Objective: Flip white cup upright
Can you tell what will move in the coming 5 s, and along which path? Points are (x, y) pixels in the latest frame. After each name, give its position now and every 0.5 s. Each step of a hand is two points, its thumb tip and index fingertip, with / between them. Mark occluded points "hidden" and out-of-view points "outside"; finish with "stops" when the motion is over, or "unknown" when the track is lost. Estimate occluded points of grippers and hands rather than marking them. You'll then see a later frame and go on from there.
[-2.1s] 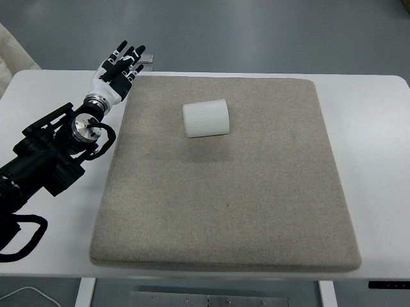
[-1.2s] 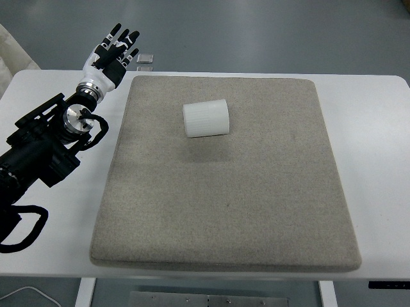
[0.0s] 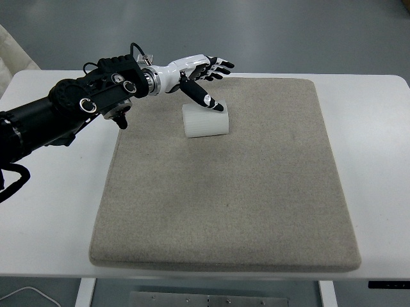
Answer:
white cup: (206, 118) (206, 118) (206, 118) (205, 119) (204, 119) (203, 119) (206, 112) (217, 102) (222, 95) (204, 102) (196, 108)
black and white robot hand: (222, 109)/(234, 66) (220, 118)/(236, 78) (216, 127)/(232, 88) (219, 136)/(236, 97) (213, 140)/(231, 103) (212, 139)/(230, 104) (217, 129)/(233, 95) (226, 117)/(239, 78) (229, 108)/(238, 64) (210, 112)/(216, 71) (202, 115)/(206, 76)

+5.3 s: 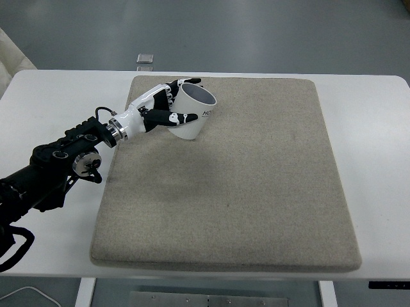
white cup: (192, 111) (188, 116) (182, 111) (189, 110) (189, 115) stops
black and white robot hand: (197, 116)/(201, 80) (194, 122)/(197, 86) (189, 116)/(188, 81) (195, 115)/(195, 79) (194, 114)/(191, 72) (195, 107)/(193, 63) (189, 71)/(184, 24) (178, 62)/(167, 30) (167, 53)/(149, 36) (153, 44)/(135, 41) (138, 37)/(126, 39)

